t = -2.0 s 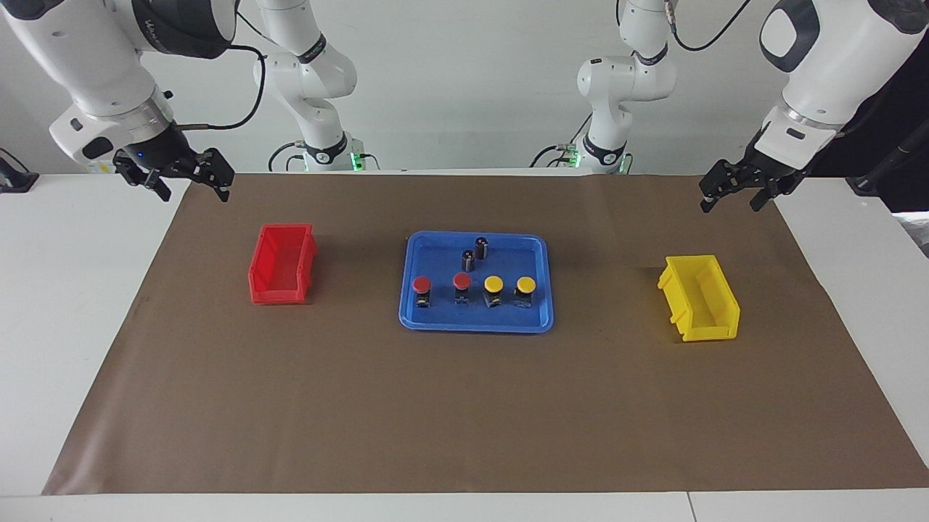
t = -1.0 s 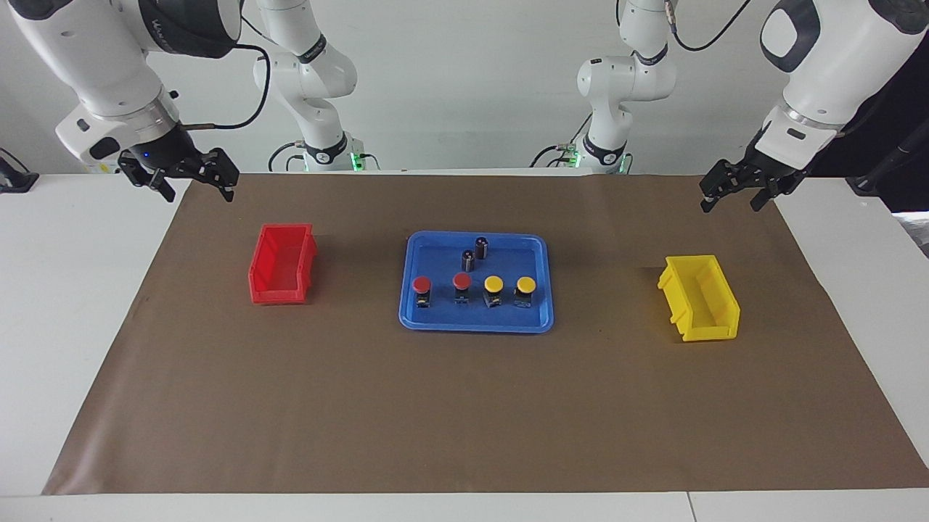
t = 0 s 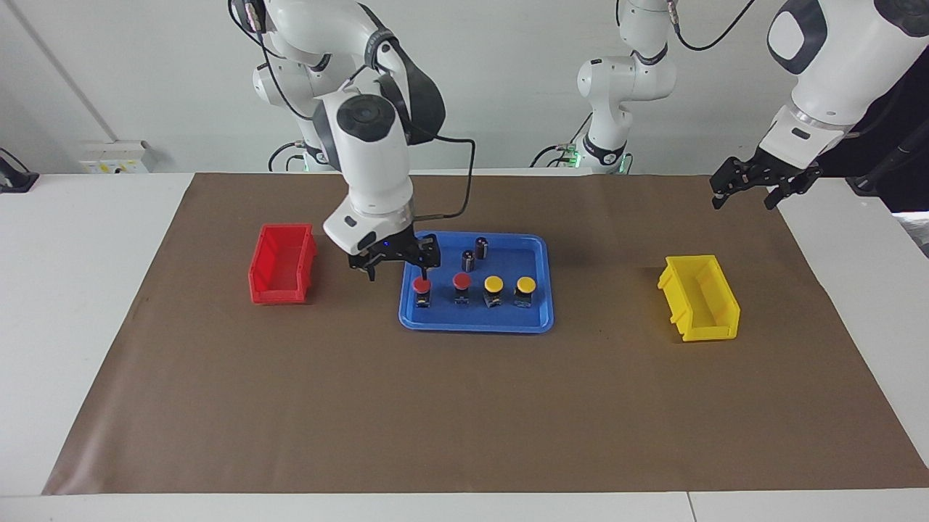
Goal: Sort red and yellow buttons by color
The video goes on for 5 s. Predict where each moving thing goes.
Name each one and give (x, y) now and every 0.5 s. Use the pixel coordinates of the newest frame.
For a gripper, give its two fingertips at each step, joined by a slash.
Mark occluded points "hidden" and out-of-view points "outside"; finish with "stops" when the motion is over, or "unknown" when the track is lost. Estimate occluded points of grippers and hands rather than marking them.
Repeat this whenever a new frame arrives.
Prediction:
red push button: (422, 291) (422, 291) (422, 291) (422, 291) (422, 291) (417, 290) (344, 267) (295, 249) (280, 245) (284, 249) (286, 252)
robot's left gripper: (720, 205)/(768, 204) (720, 205)/(769, 204) (721, 205)/(769, 204) (721, 205)/(769, 204) (721, 205)/(770, 204) (723, 205)/(772, 204) (705, 229)/(752, 224) (570, 279)/(611, 272) (519, 283)/(558, 277) (515, 288)/(550, 282) (513, 292)/(540, 287)
robot's right gripper: (373, 277)/(421, 276) (389, 290)/(431, 289) (397, 287)/(435, 285) (405, 287)/(439, 283) (409, 290)/(434, 285) (409, 289)/(426, 286) (326, 261)/(346, 259) (266, 241)/(285, 238) (265, 243)/(283, 240) (273, 249)/(290, 246) (276, 252)/(293, 249)

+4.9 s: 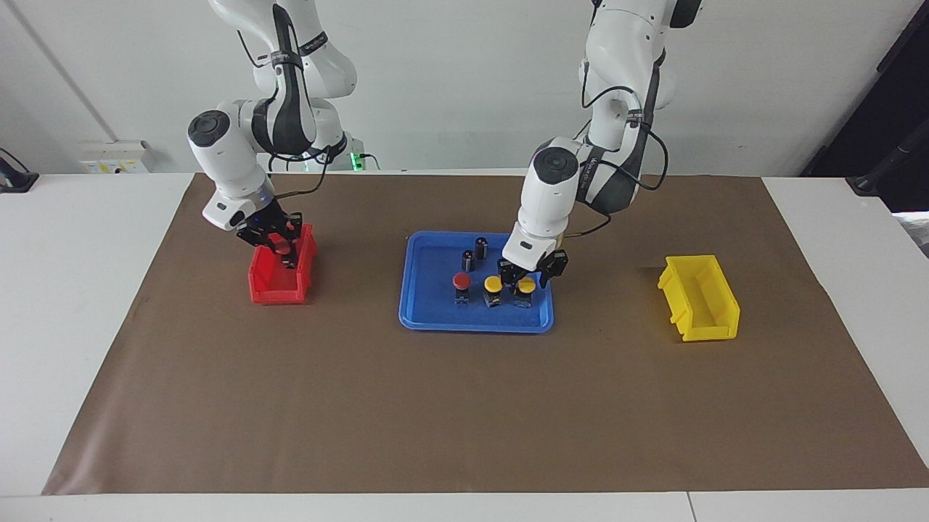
red push button: (462, 289) (462, 289) (462, 289) (462, 289) (462, 289) (462, 289) (462, 289) (462, 289) (462, 289) (455, 289) (324, 269)
yellow push button: (524, 291) (524, 291) (591, 282) (690, 279) (724, 279) (710, 280) (701, 280) (697, 281) stops
robot's left gripper: (511, 291)/(541, 286) (518, 291)/(534, 288) (579, 281)/(596, 276) (706, 272)/(724, 268) (730, 286)/(748, 283) (711, 278)/(727, 274) (696, 280)/(711, 276) (689, 281)/(704, 277) (688, 279)/(725, 270) (707, 249)/(752, 248) (707, 212)/(756, 213)
robot's right gripper: (276, 252)/(293, 249) (267, 253)/(298, 247) (254, 246)/(288, 239) (364, 255)/(402, 252) (446, 286)/(479, 285) (446, 292)/(478, 292) (445, 293)/(475, 292) (447, 292)/(474, 291) (448, 290)/(470, 290) (449, 289)/(467, 289) (305, 267)/(326, 266)

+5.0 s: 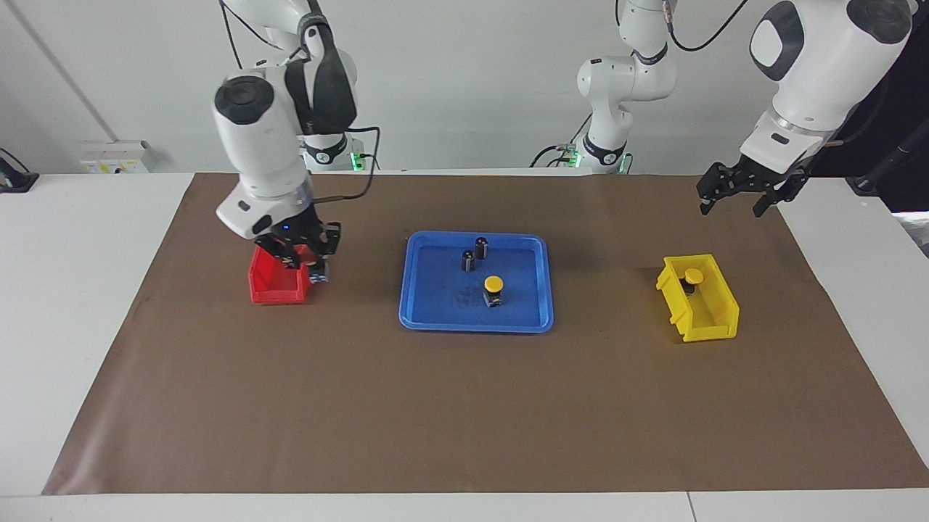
red push button: (312, 267) (295, 266) (279, 265) (277, 266) (282, 269) stops
yellow push button: (493, 291) (493, 291) (493, 291) (493, 291) (493, 291) (521, 291) (556, 291) (591, 291) (717, 301) (729, 312) (722, 309)
robot's left gripper: (707, 210)/(756, 211) (620, 231)/(666, 228) (504, 256)/(546, 251) (477, 269)/(517, 264) (470, 285)/(508, 279) (479, 288)/(503, 284) (483, 287)/(500, 284) (580, 286)/(598, 282) (717, 293)/(736, 291) (731, 305)/(750, 303) (718, 301)/(736, 300)
robot's right gripper: (293, 265)/(314, 264) (255, 270)/(275, 268) (260, 268)/(279, 265) (263, 267)/(281, 264) (267, 271)/(285, 268) (270, 273)/(287, 270) (261, 273)/(293, 268) (241, 264)/(284, 258) (197, 217)/(249, 211) (171, 195)/(225, 193) (168, 197)/(221, 196)

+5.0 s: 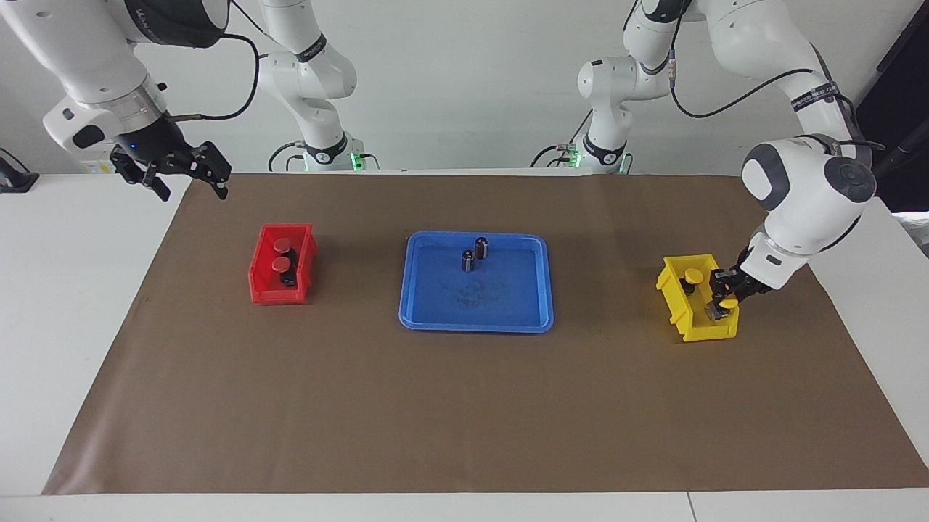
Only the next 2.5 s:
robot's left gripper: (718, 300)/(736, 299) (708, 299)/(726, 299) (701, 303)/(719, 302) (695, 303)/(718, 302) (703, 296)/(737, 295) (720, 271)/(766, 271)

